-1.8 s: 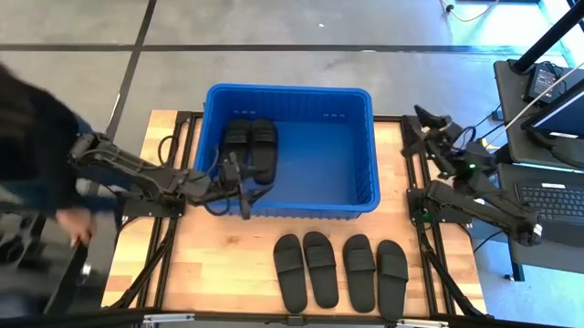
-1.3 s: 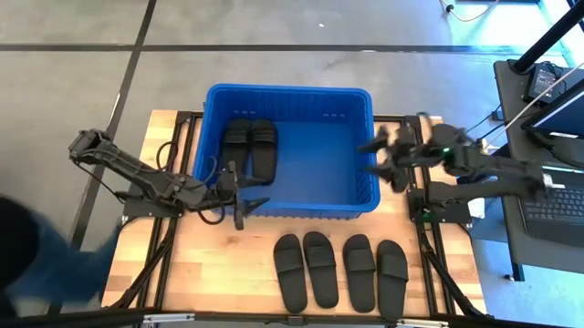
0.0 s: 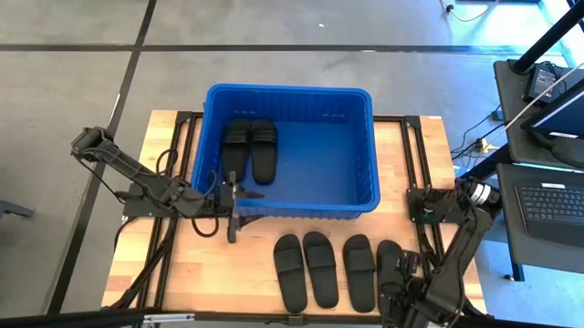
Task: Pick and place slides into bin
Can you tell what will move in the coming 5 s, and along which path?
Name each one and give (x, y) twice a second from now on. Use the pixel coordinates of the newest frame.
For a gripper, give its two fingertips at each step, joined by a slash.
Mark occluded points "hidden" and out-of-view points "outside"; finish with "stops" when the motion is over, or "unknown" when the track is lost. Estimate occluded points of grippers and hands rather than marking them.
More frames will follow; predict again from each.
black slide sandal: (392, 280) (393, 285) (393, 290) (393, 295) (358, 244) (341, 158) (341, 139) (343, 139) (345, 140) (343, 144) (342, 148)
right gripper: (381, 284)/(400, 282) (384, 287)/(398, 285) (386, 289)/(397, 288) (389, 292)/(395, 291) (360, 238)/(364, 232) (339, 159)/(342, 153) (337, 141)/(340, 136) (339, 140)/(343, 137) (340, 140)/(346, 138) (339, 142)/(345, 140) (337, 144)/(344, 143)

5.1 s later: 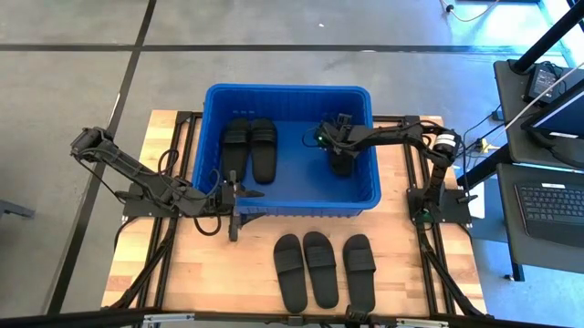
black slide sandal: (360, 272) (360, 272) (360, 272) (360, 272) (360, 272) (360, 272) (360, 272) (359, 272) (358, 281) (359, 295) (358, 300)
right gripper: (337, 144)/(344, 143) (330, 141)/(344, 139) (325, 137)/(340, 135) (323, 187)/(336, 181) (332, 233)/(346, 227) (352, 266)/(371, 265) (351, 268)/(371, 268) (352, 267)/(367, 268) (356, 274)/(362, 274) (355, 286)/(362, 286) (354, 291)/(360, 290)

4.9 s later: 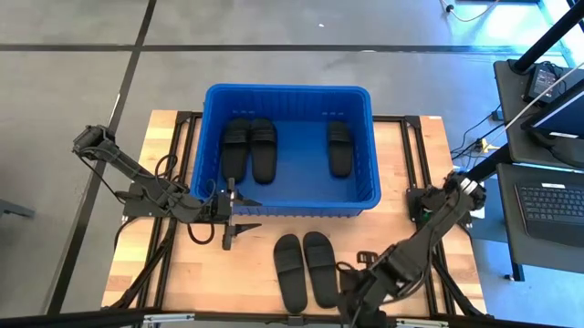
black slide sandal: (360, 305) (352, 281) (329, 203) (314, 141) (310, 135) (308, 132) (313, 135) (318, 138) (318, 140) (318, 145) (319, 151)
left gripper: (262, 224)/(262, 204) (262, 224)/(262, 204) (262, 221)/(262, 201) (263, 216)/(261, 196) (262, 214)/(260, 194) stops
right gripper: (355, 295)/(361, 295) (348, 273)/(353, 271) (329, 197)/(334, 194) (316, 138)/(321, 135) (310, 133)/(315, 131) (307, 130)/(312, 128) (310, 133)/(316, 131) (315, 137)/(320, 135) (315, 138)/(320, 136) (315, 142)/(320, 140) (316, 145)/(322, 145)

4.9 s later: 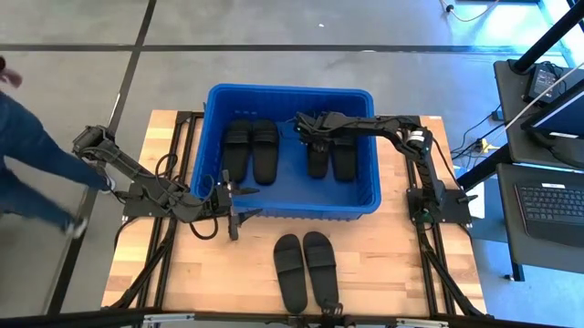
right gripper: (316, 145)/(321, 144) (316, 148)/(323, 147) (312, 144)/(326, 145) (310, 142)/(327, 142) (313, 149)/(329, 149) (315, 149)/(330, 149) (314, 148)/(330, 148) (305, 144)/(320, 146) (301, 141)/(316, 144) (299, 139)/(314, 142) (297, 137)/(311, 140)

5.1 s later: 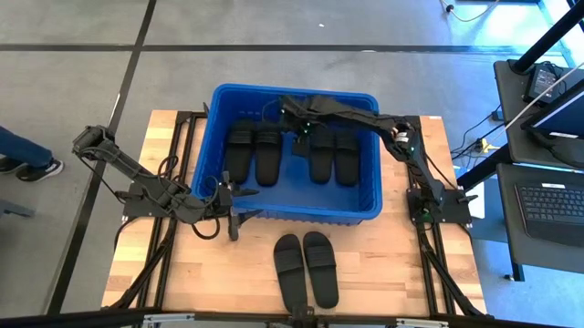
black slide sandal: (321, 269) (321, 269) (321, 269) (321, 269) (320, 269) (323, 273) (326, 277) (329, 282) (326, 231) (322, 180) (318, 139)
left gripper: (263, 210)/(259, 191) (260, 213)/(256, 194) (256, 215)/(254, 196) (253, 231)/(255, 211) stops
right gripper: (297, 137)/(310, 139) (303, 184)/(318, 184) (310, 231)/(327, 228) (311, 261)/(328, 258) (315, 265)/(331, 261) (317, 268)/(330, 265) (319, 272)/(328, 269) (321, 275)/(327, 272) (320, 226)/(325, 224) (319, 177)/(324, 175) (316, 138)/(321, 138)

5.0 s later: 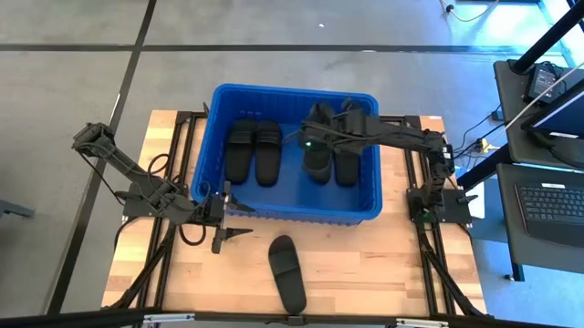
black slide sandal: (318, 139) (319, 152) (327, 167) (337, 179) (346, 182) (347, 182) (346, 183) (345, 185) (344, 188) (344, 191) (345, 194)
left gripper: (253, 231)/(255, 211) (253, 229)/(255, 210) (255, 222)/(254, 202) (255, 215)/(254, 196) stops
right gripper: (316, 138)/(321, 138) (316, 149)/(322, 148) (323, 164)/(329, 164) (333, 176)/(339, 175) (342, 179)/(348, 179) (343, 179)/(349, 179) (342, 180)/(348, 179) (341, 181)/(347, 180) (340, 182)/(347, 181) stops

